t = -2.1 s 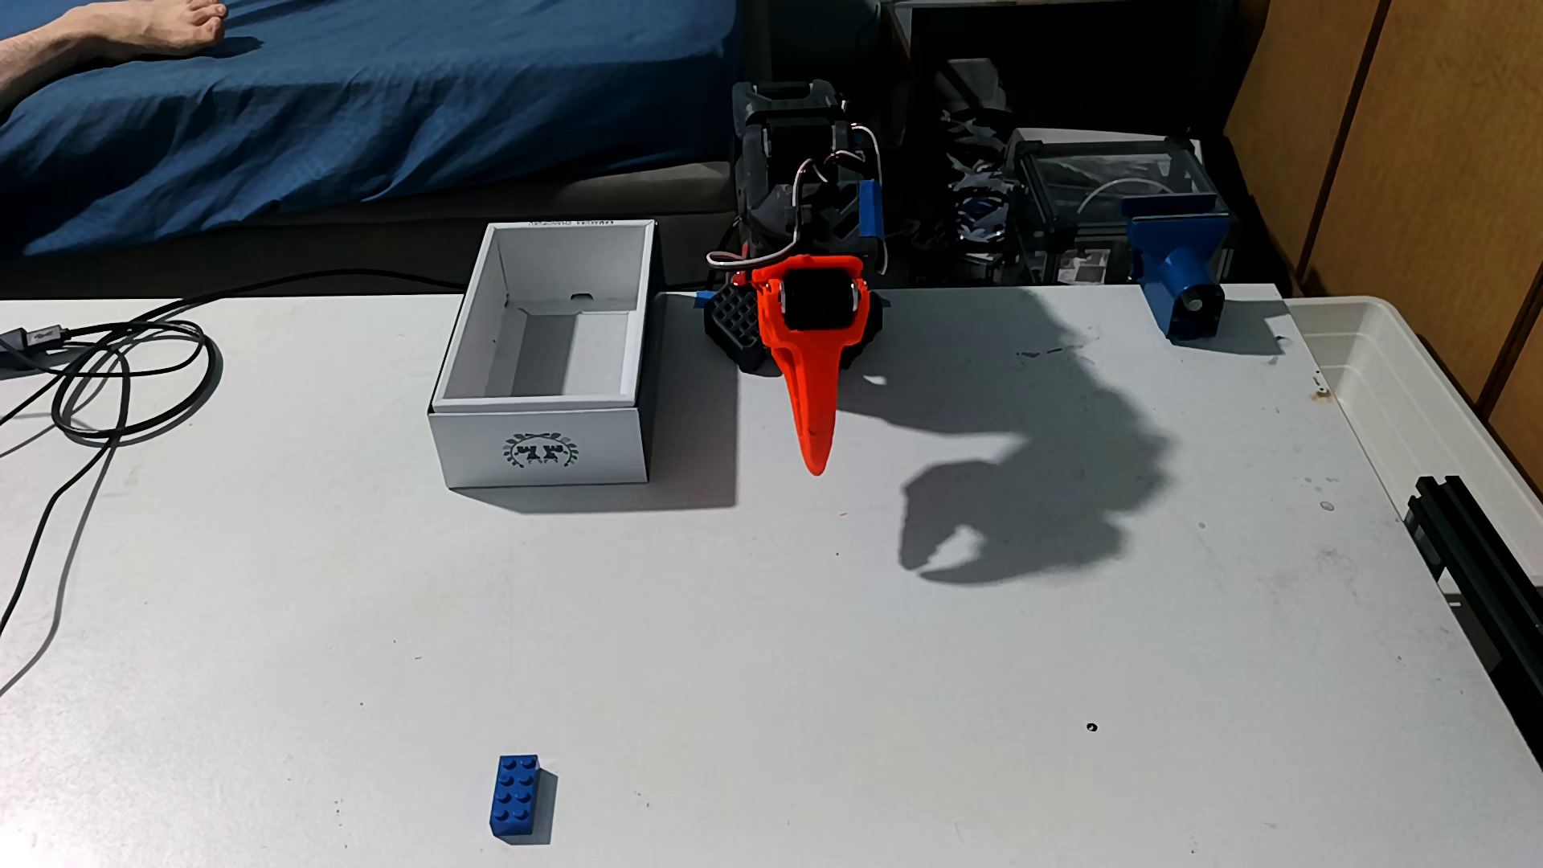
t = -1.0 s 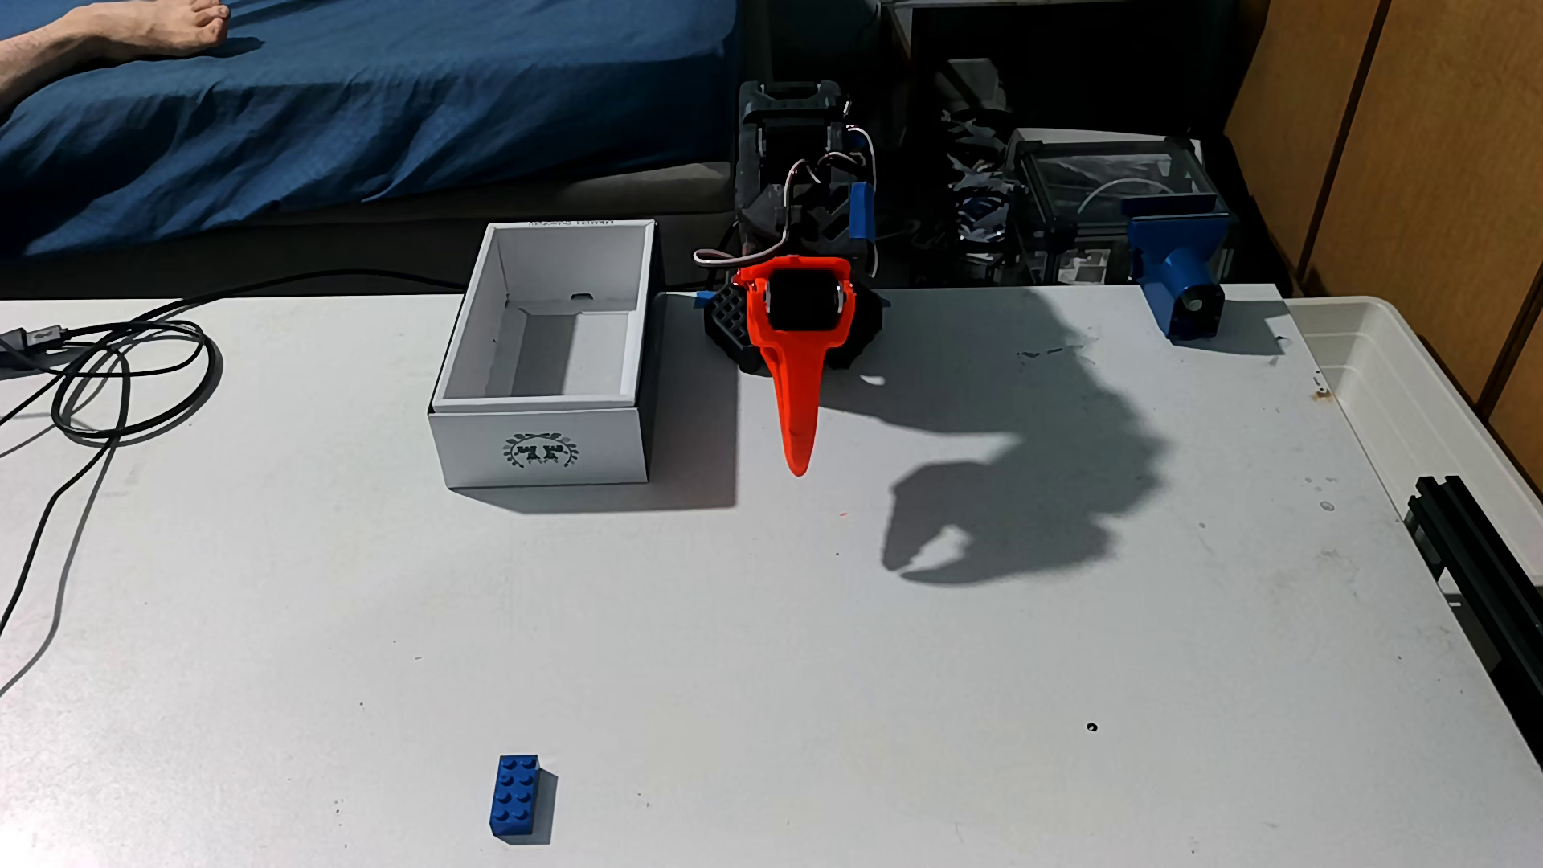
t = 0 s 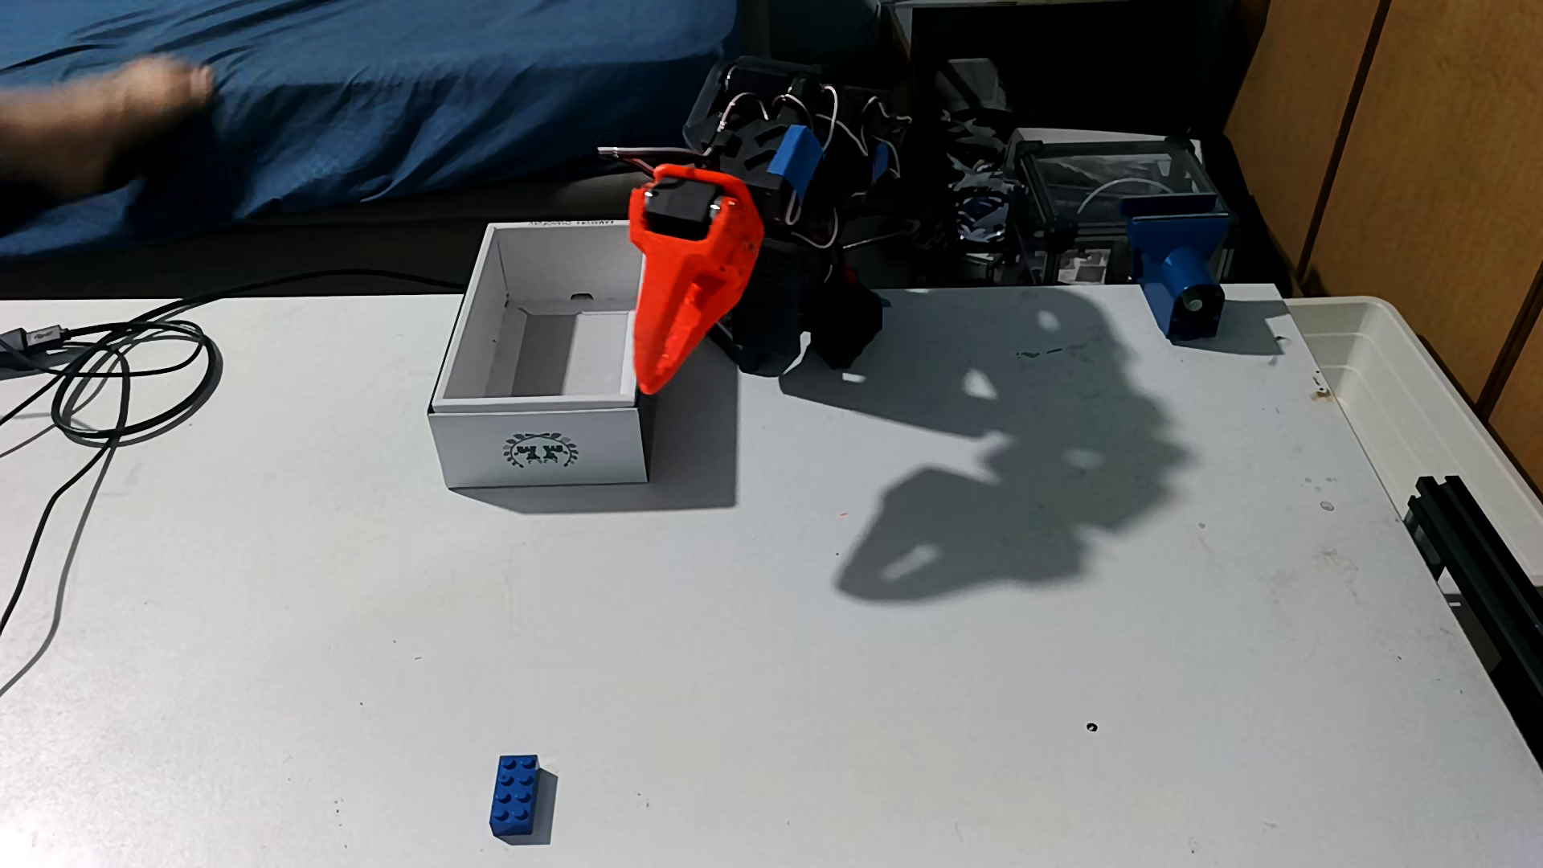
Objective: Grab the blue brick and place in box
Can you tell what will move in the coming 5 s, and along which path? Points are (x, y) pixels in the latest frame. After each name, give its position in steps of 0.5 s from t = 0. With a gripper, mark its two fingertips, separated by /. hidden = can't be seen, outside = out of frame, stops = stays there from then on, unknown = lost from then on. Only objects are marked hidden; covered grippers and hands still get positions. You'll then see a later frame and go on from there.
gripper: (642, 389)/(642, 389) (614, 380)/(614, 380) (593, 381)/(593, 381) (579, 381)/(578, 381) (583, 306)/(583, 306) (517, 381)/(516, 381) (552, 537)/(522, 537) (557, 630)/(460, 633) (585, 696)/(453, 701) (590, 754)/(444, 760) (571, 783)/(420, 785)

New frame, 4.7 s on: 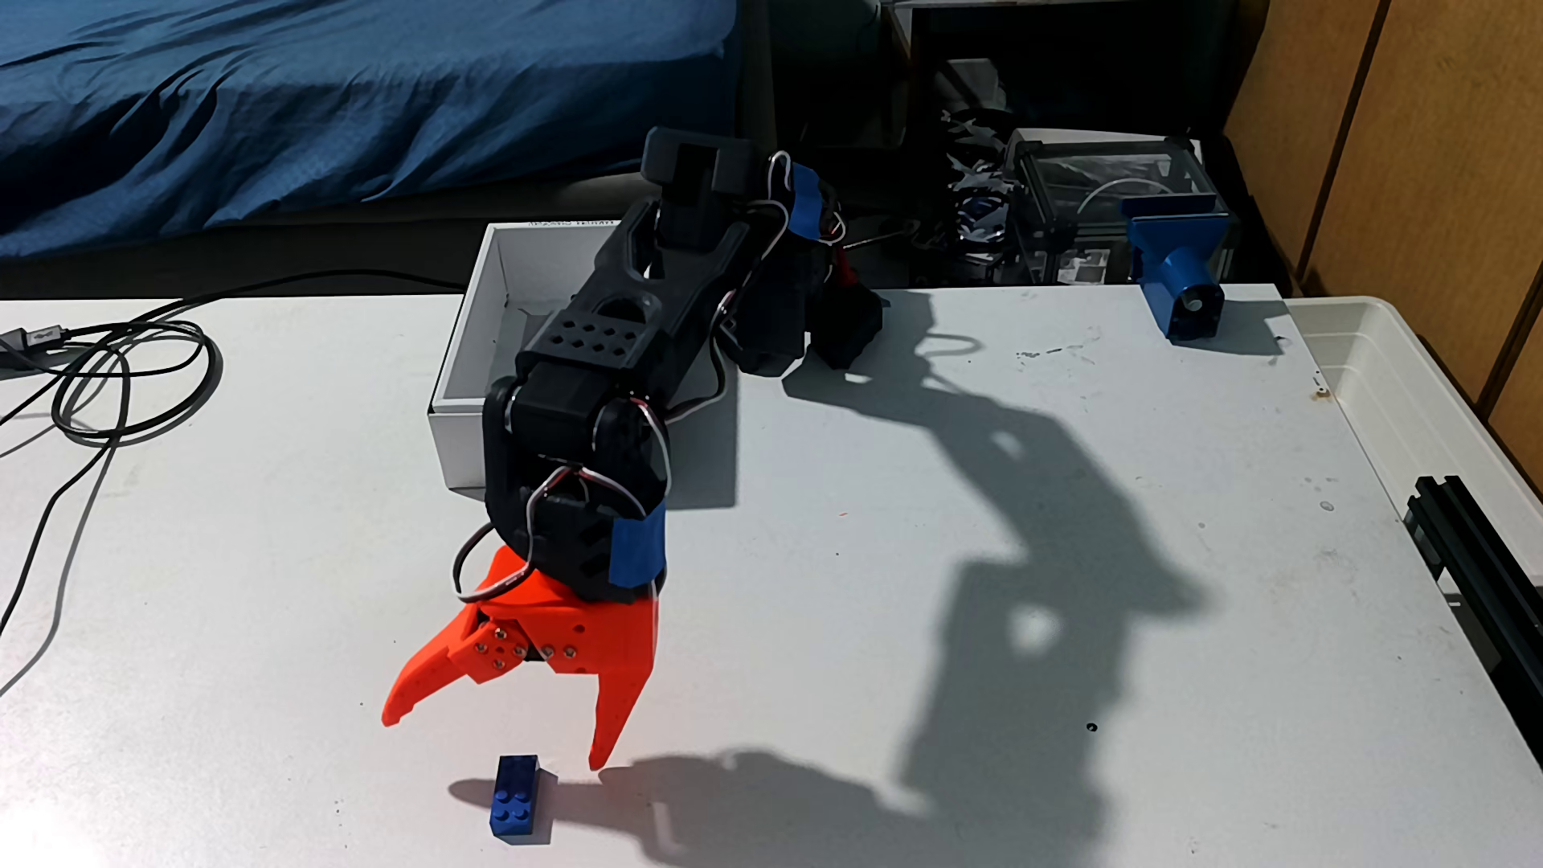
blue brick: (514, 796) (514, 796) (514, 796) (514, 796) (514, 796) (514, 796) (521, 793) (449, 679) (378, 564) (321, 441) (439, 330)
gripper: (584, 769)/(438, 773) (566, 784)/(414, 785) (573, 792)/(426, 795) (566, 799)/(452, 800) (552, 800)/(487, 800) (538, 802)/(494, 801) (538, 800)/(520, 799) (541, 774)/(522, 774) (424, 556)/(405, 555) (344, 441)/(327, 439) (463, 331)/(447, 331)

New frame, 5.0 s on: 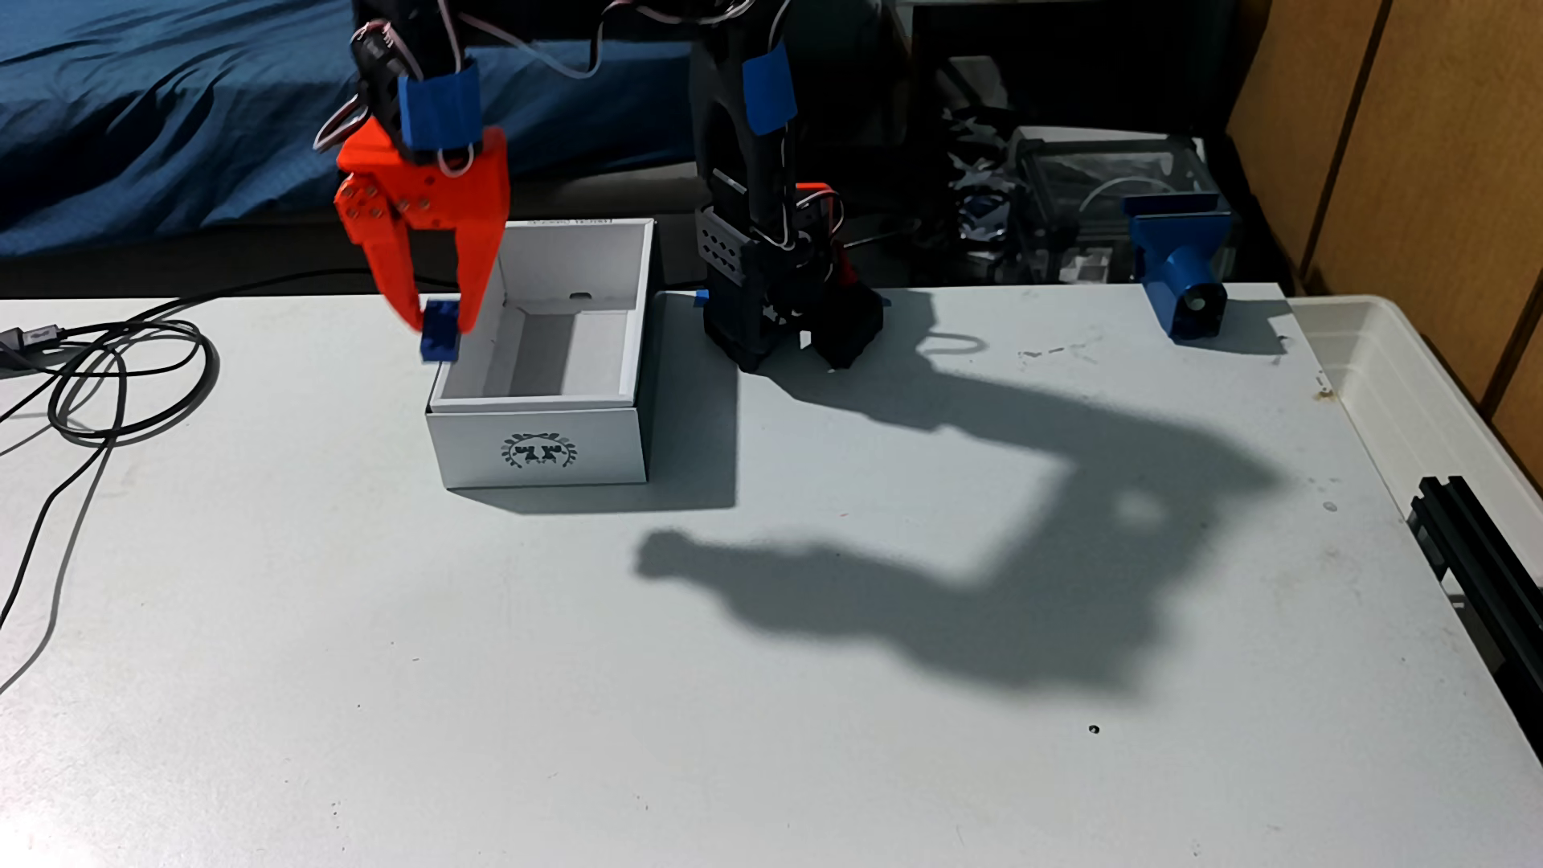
blue brick: (439, 330) (501, 333) (522, 329) (543, 326) (545, 398) stops
gripper: (463, 331)/(447, 331) (508, 339)/(493, 339) (522, 324)/(510, 326) (540, 325)/(526, 329) (542, 320)/(509, 328) (492, 228)/(463, 220) (562, 232)/(562, 232) (780, 352)/(780, 352) (806, 462)/(806, 462) (812, 476)/(812, 476) (813, 476)/(813, 476)

